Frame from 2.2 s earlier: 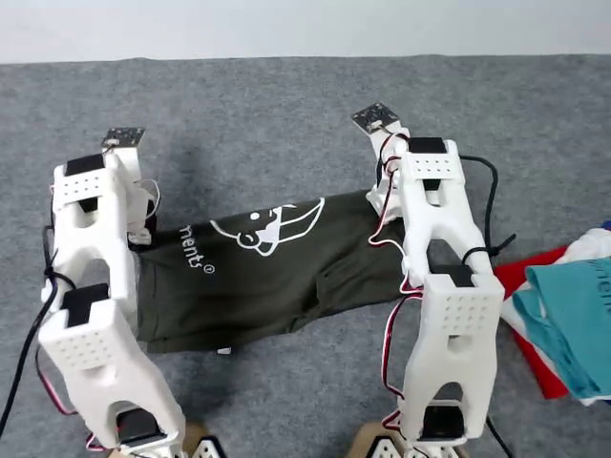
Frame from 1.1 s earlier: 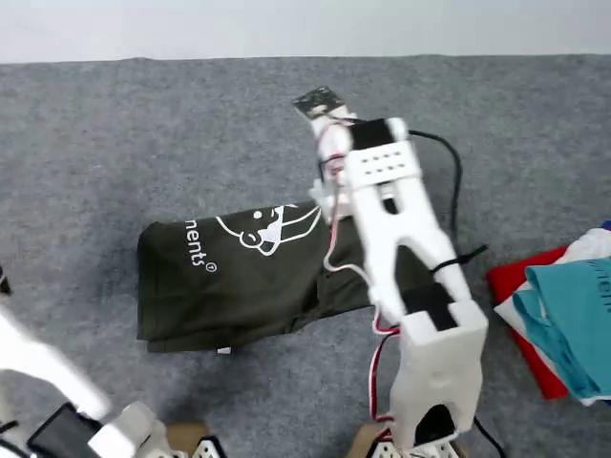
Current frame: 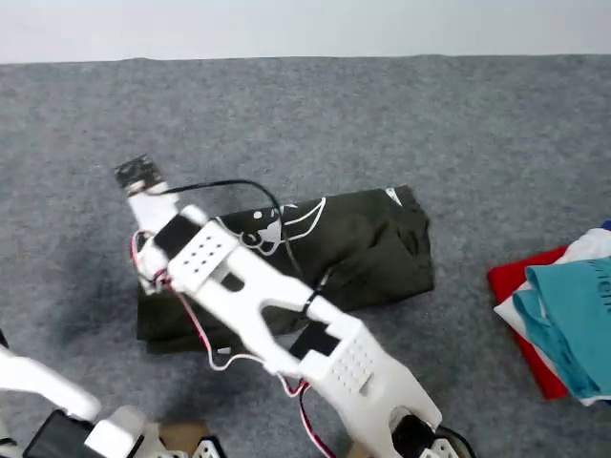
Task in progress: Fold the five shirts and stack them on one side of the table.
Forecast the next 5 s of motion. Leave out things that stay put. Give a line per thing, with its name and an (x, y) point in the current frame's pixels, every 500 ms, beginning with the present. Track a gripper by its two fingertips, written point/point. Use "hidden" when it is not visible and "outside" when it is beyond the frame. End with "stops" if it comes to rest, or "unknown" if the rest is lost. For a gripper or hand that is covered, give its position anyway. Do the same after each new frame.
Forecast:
dark green printed T-shirt: (281, 270) (281, 270) (274, 269) (279, 264) (293, 255) (315, 253) (333, 253) (340, 252) stops
right gripper: (158, 294)/(186, 269) (159, 314)/(183, 284) (163, 307)/(176, 291) (181, 281)/(190, 272) (210, 246)/(219, 238) (254, 232)/(264, 226) (314, 218)/(324, 213) (352, 207)/(366, 200) (337, 230)/(356, 221) (331, 258)/(351, 248) (381, 264)/(396, 256)

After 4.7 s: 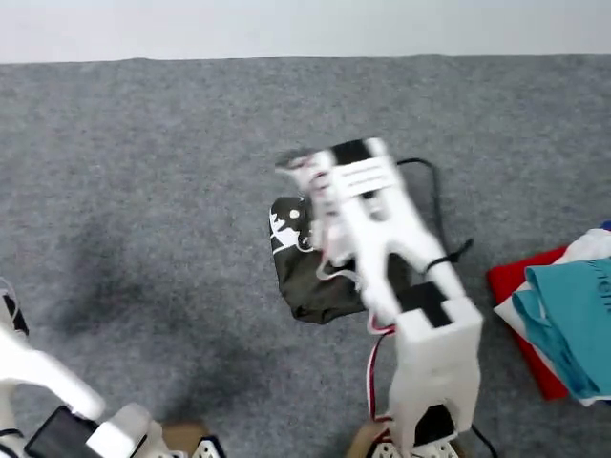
dark green printed T-shirt: (341, 251) (346, 248) (349, 249) (352, 249) (355, 250) (355, 250) (351, 254) (348, 257) stops
left gripper: (10, 352)/(25, 345) (10, 352)/(25, 345) (10, 352)/(25, 345) (10, 352)/(25, 345) (10, 352)/(25, 345) (10, 352)/(25, 345) (10, 352)/(25, 345) (10, 352)/(24, 345) (18, 349)/(33, 343) (33, 348)/(49, 341) (38, 352)/(53, 345)
right gripper: (339, 264)/(357, 255) (409, 263)/(422, 257) (394, 254)/(408, 248) (379, 246)/(393, 239) (361, 246)/(376, 240) (332, 286)/(345, 278) (303, 317)/(314, 309) (295, 286)/(309, 275) (294, 244)/(310, 228) (288, 238)/(304, 222) (295, 230)/(312, 216)

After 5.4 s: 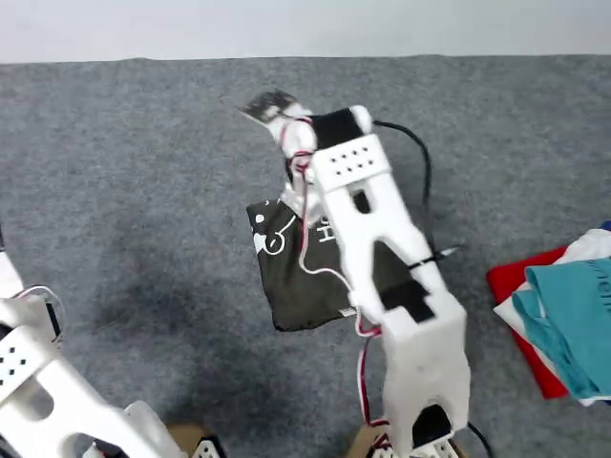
left gripper: (42, 355)/(56, 348) (47, 352)/(62, 345) (52, 349)/(67, 343) (54, 347)/(69, 342) (54, 347)/(69, 342) (54, 347)/(69, 342) (54, 347)/(69, 342) (54, 347)/(69, 342) (56, 350)/(71, 344) (58, 352)/(73, 346) (60, 354)/(75, 348)
right gripper: (302, 223)/(319, 211) (338, 245)/(356, 236) (375, 266)/(394, 260) (388, 276)/(406, 271) (394, 267)/(406, 263) (395, 251)/(407, 247) (397, 250)/(411, 247) (413, 265)/(430, 262) (417, 260)/(434, 258) (422, 256)/(438, 253) (424, 252)/(441, 249)

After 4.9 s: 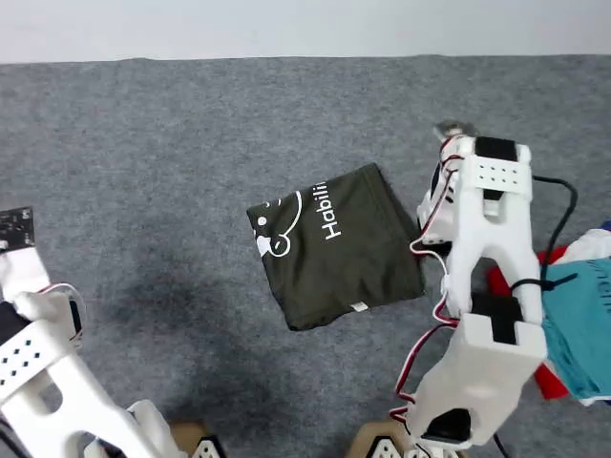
left gripper: (60, 354)/(74, 348) (61, 355)/(75, 349) (61, 355)/(76, 350) (62, 356)/(76, 350) (62, 356)/(76, 350) (62, 356)/(76, 350) (62, 356)/(77, 350) (63, 354)/(78, 348) (65, 352)/(79, 347) (68, 350)/(82, 344) (72, 347)/(86, 342)
right gripper: (425, 252)/(442, 249) (420, 253)/(435, 250) (415, 254)/(428, 251) (410, 255)/(421, 252) (426, 257)/(438, 254) (416, 253)/(434, 250) (399, 255)/(420, 257) (378, 267)/(400, 277) (357, 278)/(379, 297) (340, 268)/(365, 290) (324, 253)/(353, 277)

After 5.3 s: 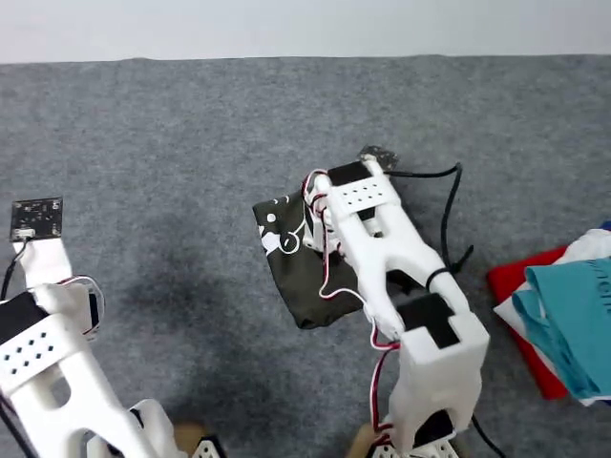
dark green printed T-shirt: (347, 246) (353, 247) (359, 247) (365, 248) (365, 259) (366, 263) (366, 263) (366, 263) (366, 263) (366, 263) (368, 259)
right gripper: (314, 244)/(346, 269) (334, 248)/(360, 268) (354, 253)/(374, 267) (374, 257)/(388, 265) (368, 257)/(390, 256) (360, 258)/(390, 256) (351, 262)/(384, 267) (344, 265)/(378, 280) (338, 260)/(375, 284) (334, 260)/(371, 287) (348, 261)/(370, 277)

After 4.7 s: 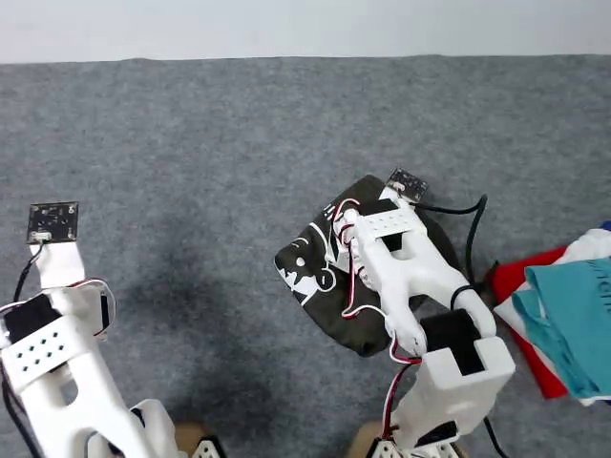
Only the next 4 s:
dark green printed T-shirt: (367, 263) (369, 256) (410, 224) (493, 210) (572, 217) (587, 264) (599, 300) (597, 295) (595, 290)
left gripper: (83, 345)/(97, 342) (81, 343)/(95, 339) (81, 343)/(95, 339) (81, 343)/(95, 339) (82, 342)/(97, 338) (89, 337)/(103, 334) (94, 333)/(108, 331) stops
right gripper: (333, 262)/(369, 288) (357, 260)/(370, 270) (397, 217)/(410, 228) (475, 200)/(486, 213) (552, 210)/(562, 224) (571, 260)/(580, 274) (584, 299)/(594, 314) (574, 290)/(588, 309) (564, 281)/(583, 304)

